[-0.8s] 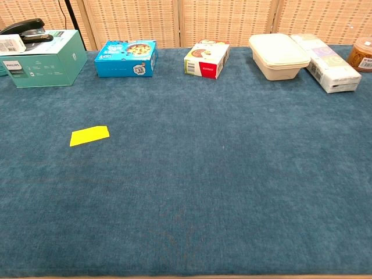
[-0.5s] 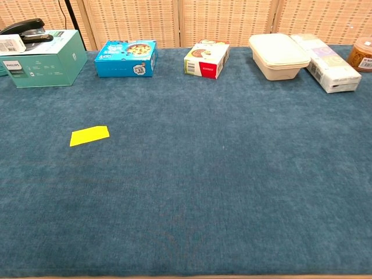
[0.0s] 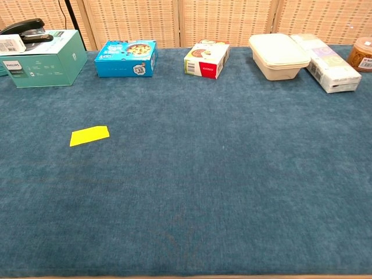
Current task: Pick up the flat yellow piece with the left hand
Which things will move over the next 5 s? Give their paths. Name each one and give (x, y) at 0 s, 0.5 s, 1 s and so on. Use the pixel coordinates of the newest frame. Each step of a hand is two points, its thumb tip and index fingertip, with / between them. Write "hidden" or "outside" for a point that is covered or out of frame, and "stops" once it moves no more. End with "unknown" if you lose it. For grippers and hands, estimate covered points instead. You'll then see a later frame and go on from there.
left robot hand: outside (0, 100)/(7, 72) (45, 120)/(62, 92) (68, 128)/(84, 108) (90, 132)/(96, 115) (105, 135)/(106, 120) (109, 135)/(109, 121) (106, 136)/(104, 124) (104, 136)/(100, 125) (107, 134)/(104, 123) (106, 137)/(104, 126)

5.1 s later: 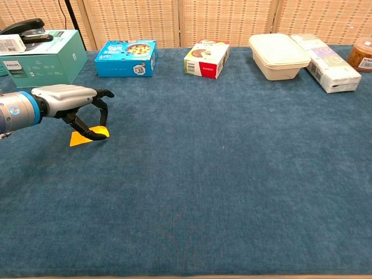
yellow piece of tape: (90, 135) (90, 135) (90, 135) (90, 135) (90, 135) (89, 135) (87, 134) (76, 134) (47, 130) (17, 122) hidden
left robot hand: (105, 137)/(103, 126) (103, 137)/(103, 126) (101, 131)/(103, 126) (99, 129)/(102, 126) (99, 129)/(103, 126) (98, 127)/(101, 124) (93, 125)/(96, 123) (69, 124)/(72, 122) (31, 119)/(35, 117) (5, 103)/(9, 101) outside

